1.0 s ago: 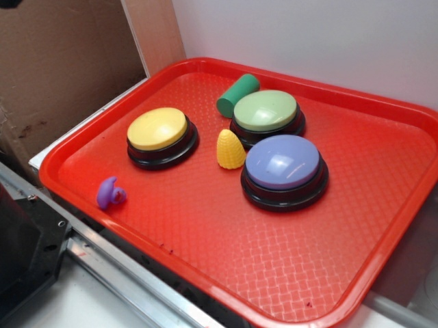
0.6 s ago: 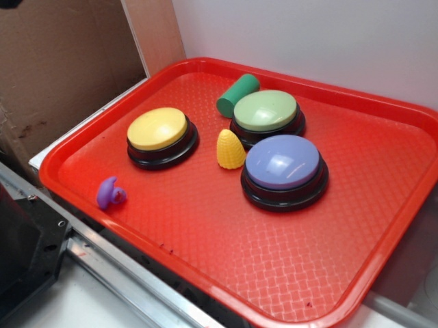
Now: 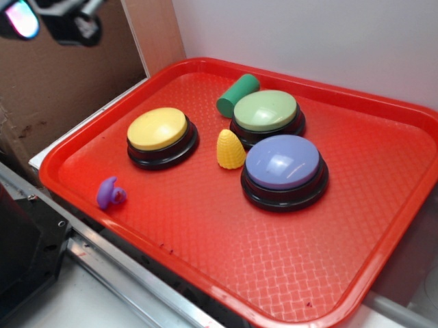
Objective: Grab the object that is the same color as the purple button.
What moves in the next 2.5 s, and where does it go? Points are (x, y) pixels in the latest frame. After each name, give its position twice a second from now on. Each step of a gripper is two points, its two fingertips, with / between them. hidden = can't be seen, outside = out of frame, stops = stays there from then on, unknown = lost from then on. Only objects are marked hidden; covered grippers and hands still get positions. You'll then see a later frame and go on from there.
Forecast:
robot's right gripper: (46, 37)/(96, 42) (124, 79)/(183, 65) (187, 122)/(240, 98) (206, 149)/(257, 128) (218, 149)/(253, 136) (223, 149)/(250, 139)

